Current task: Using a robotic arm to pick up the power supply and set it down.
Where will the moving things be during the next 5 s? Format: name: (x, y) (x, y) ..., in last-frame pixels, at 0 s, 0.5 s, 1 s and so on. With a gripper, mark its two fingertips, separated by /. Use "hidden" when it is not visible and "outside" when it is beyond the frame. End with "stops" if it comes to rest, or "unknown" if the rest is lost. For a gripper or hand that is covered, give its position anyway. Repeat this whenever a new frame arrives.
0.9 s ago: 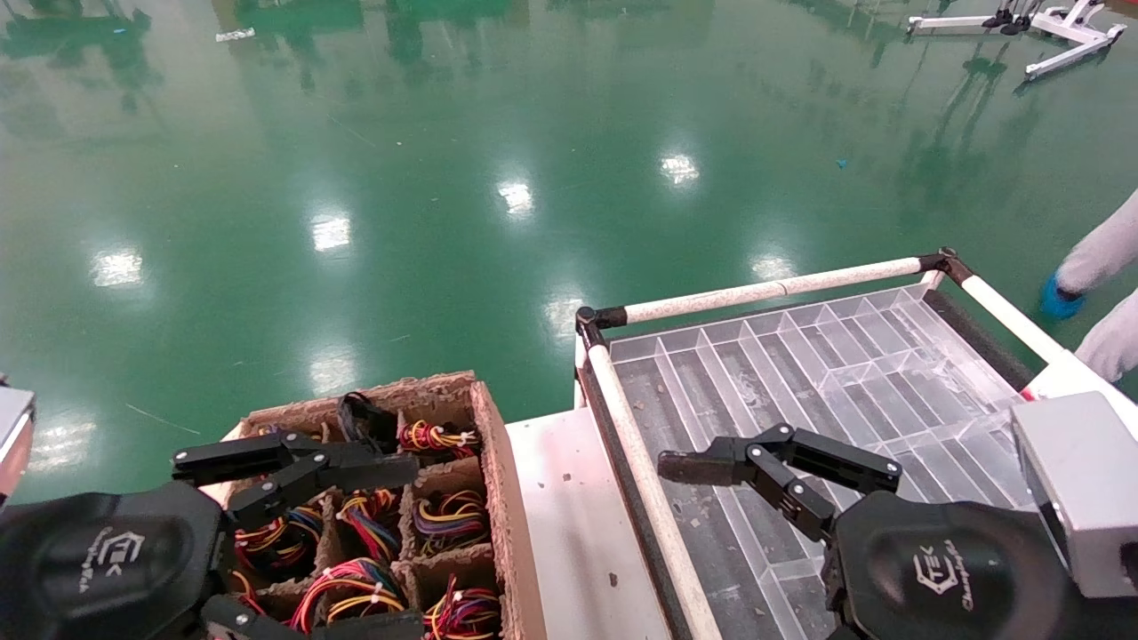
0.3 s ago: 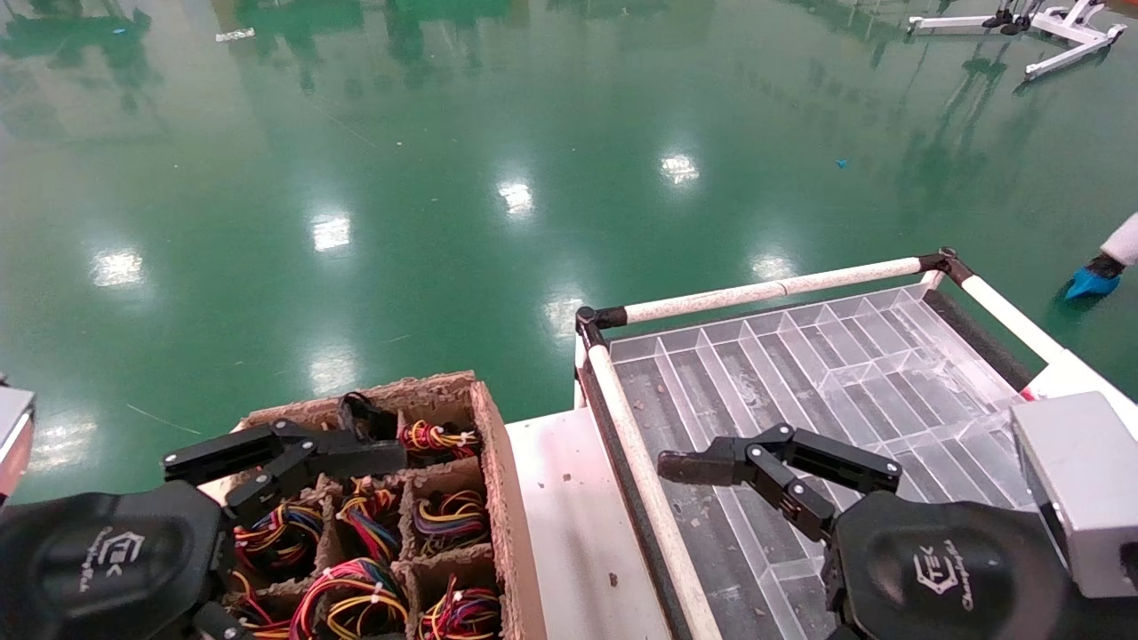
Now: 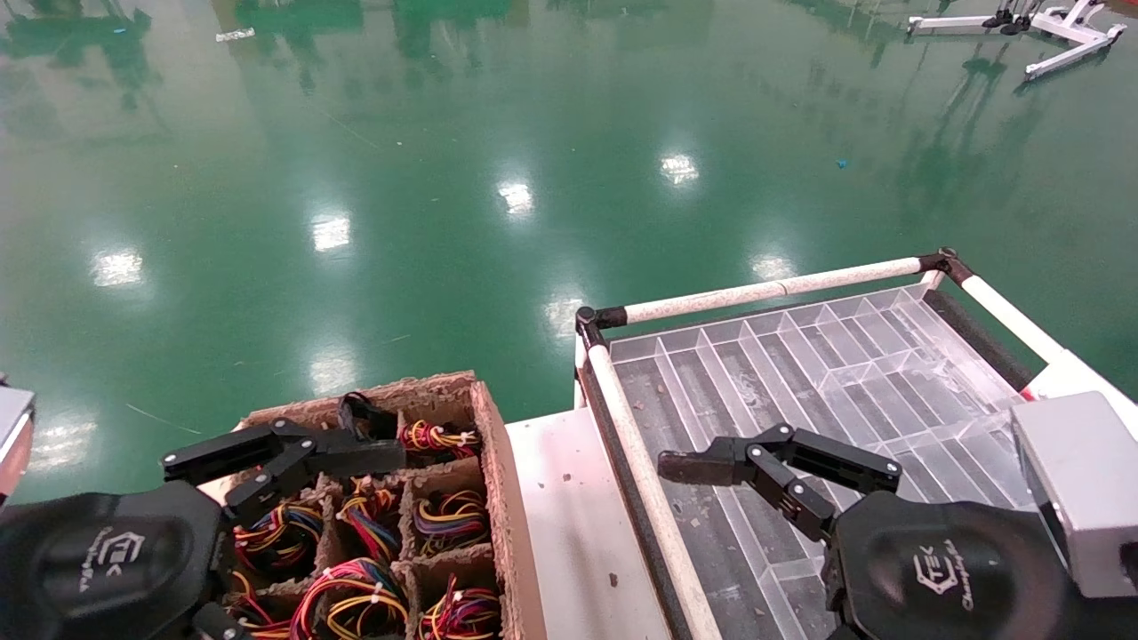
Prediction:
gray power supply with colored cables: hidden hidden hidden hidden hidden hidden hidden hidden hidden (476, 571) (558, 433)
robot's left gripper: (400, 638)/(402, 452) (410, 621)/(411, 462) (428, 576)/(427, 491) (434, 541)/(434, 519) (434, 535)/(434, 525) (434, 535)/(434, 525) (434, 538)/(434, 523) (431, 564)/(430, 500) (415, 611)/(415, 468) outside/(401, 451) outside/(399, 449)
robot's right gripper: outside/(671, 509) outside/(671, 510) outside/(637, 549) outside/(525, 617) outside outside outside outside outside (503, 479)/(506, 472) (604, 282)/(607, 277)

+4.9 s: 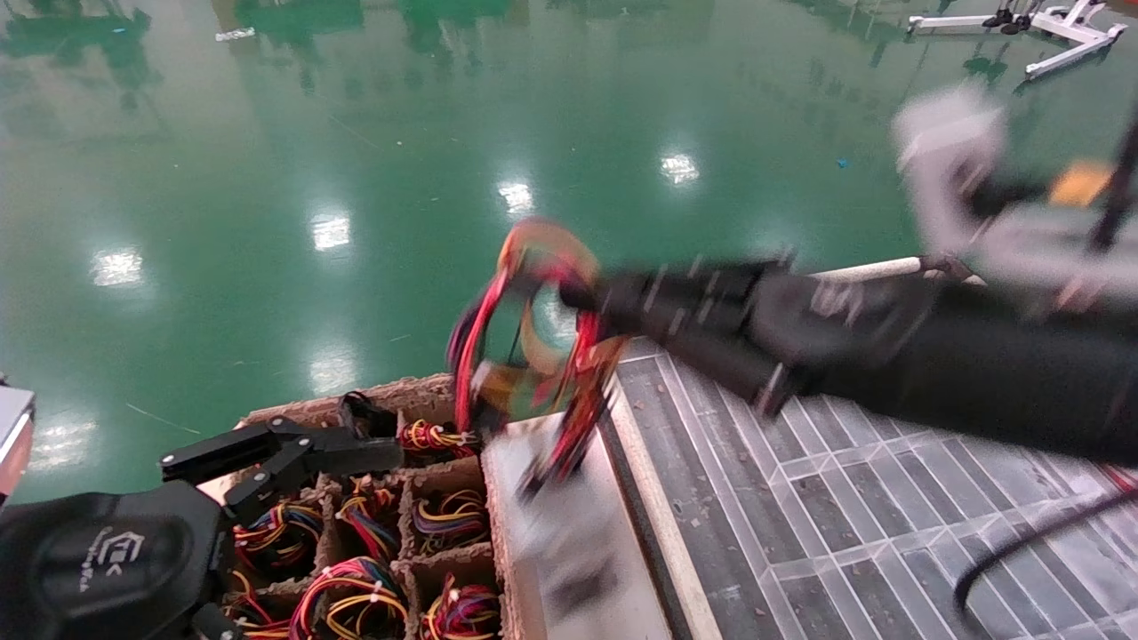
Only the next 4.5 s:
gray power supply with colored cables: (549, 444) (591, 387) (627, 322) (641, 283) (631, 299) (633, 320) (643, 330) (647, 337) (642, 344) (638, 350)
robot's right gripper: (586, 317)/(589, 311) (643, 226)/(645, 221) (629, 208)/(632, 205) (643, 187)/(646, 184) (617, 213)/(620, 211) (629, 237)/(632, 235) (640, 252)/(643, 250) (637, 254)/(646, 248) (636, 248)/(664, 231) (648, 230)/(693, 207)

